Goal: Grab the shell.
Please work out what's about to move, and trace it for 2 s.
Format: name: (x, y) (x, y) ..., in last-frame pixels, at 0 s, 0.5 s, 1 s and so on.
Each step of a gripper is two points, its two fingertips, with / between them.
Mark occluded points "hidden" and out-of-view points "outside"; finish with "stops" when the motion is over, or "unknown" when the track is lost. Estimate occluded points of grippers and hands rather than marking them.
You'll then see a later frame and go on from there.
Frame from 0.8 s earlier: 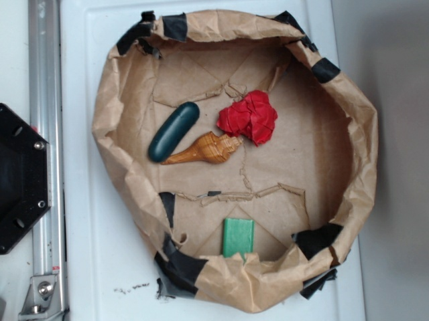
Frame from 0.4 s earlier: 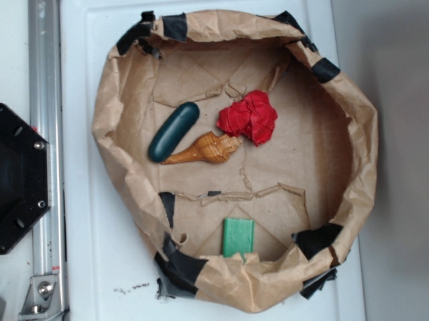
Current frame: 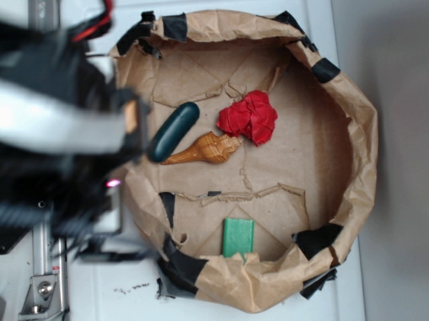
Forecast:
orange-brown spiral shell: (207, 148) (207, 150) (207, 158) (208, 157) (209, 149)
black robot gripper: (111, 224)/(104, 77) (184, 165)/(193, 75) (215, 187)/(220, 100) (223, 200)/(228, 115) (221, 206)/(228, 116)

